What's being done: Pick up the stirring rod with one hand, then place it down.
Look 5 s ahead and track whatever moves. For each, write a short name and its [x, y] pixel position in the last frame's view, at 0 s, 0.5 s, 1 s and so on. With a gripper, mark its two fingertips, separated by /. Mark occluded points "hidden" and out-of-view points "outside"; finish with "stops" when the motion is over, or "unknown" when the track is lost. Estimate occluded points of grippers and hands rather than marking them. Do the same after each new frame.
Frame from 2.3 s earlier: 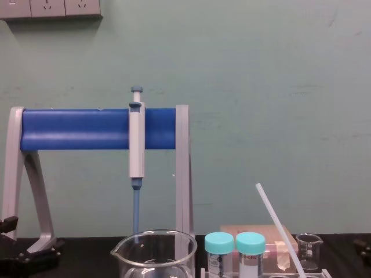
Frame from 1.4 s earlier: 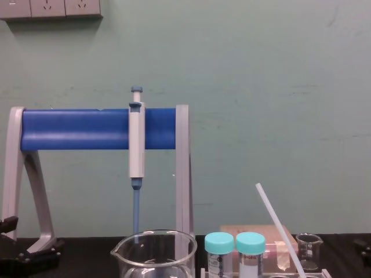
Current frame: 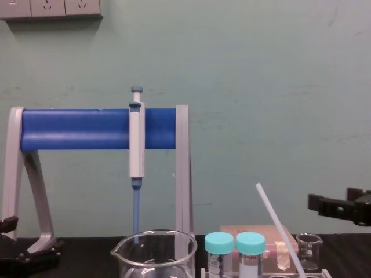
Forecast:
white plastic stirring rod: [294, 260] [294, 260] [294, 260] [294, 260] [294, 260] [294, 260] [295, 260] [297, 260] [297, 245] [301, 199] [316, 163]
right black gripper: [312, 202]/[350, 195] [280, 204]/[316, 196] [259, 208]/[294, 198] [253, 213]/[289, 203] [252, 215]/[285, 205] [255, 215]/[283, 206] [262, 213]/[277, 208] [268, 212]/[276, 209] [271, 195]/[279, 193] [283, 150]/[290, 148] [302, 114]/[310, 112]

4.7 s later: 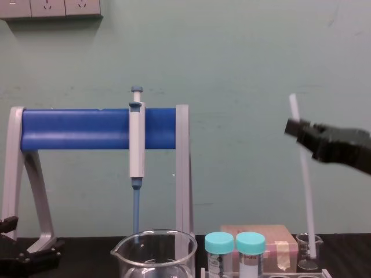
white plastic stirring rod: [305, 176] [324, 154] [334, 147] [335, 149] [333, 151] [332, 152] [332, 154] [321, 164] [311, 175] [300, 185] [298, 205]
right black gripper: [290, 127]/[297, 126] [309, 105]/[318, 103] [319, 98]/[328, 96] [319, 100]/[328, 98] [318, 102]/[326, 100] [316, 103]/[325, 101] [315, 105]/[325, 103] [305, 115]/[314, 113] [294, 125]/[303, 123] [283, 136]/[292, 134] [280, 154]/[289, 152]

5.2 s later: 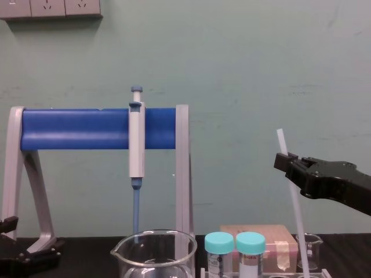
white plastic stirring rod: [297, 213] [298, 224] [300, 237] [303, 249] [300, 251] [297, 254] [293, 259] stops
right black gripper: [279, 162]/[288, 159] [279, 172]/[288, 170] [281, 185]/[290, 183] [283, 198]/[292, 195] [280, 200]/[293, 196] [276, 202]/[294, 197] [268, 204]/[301, 195] [276, 201]/[315, 193] [316, 192]/[362, 188] [326, 208]/[370, 205] [325, 207]/[370, 204]

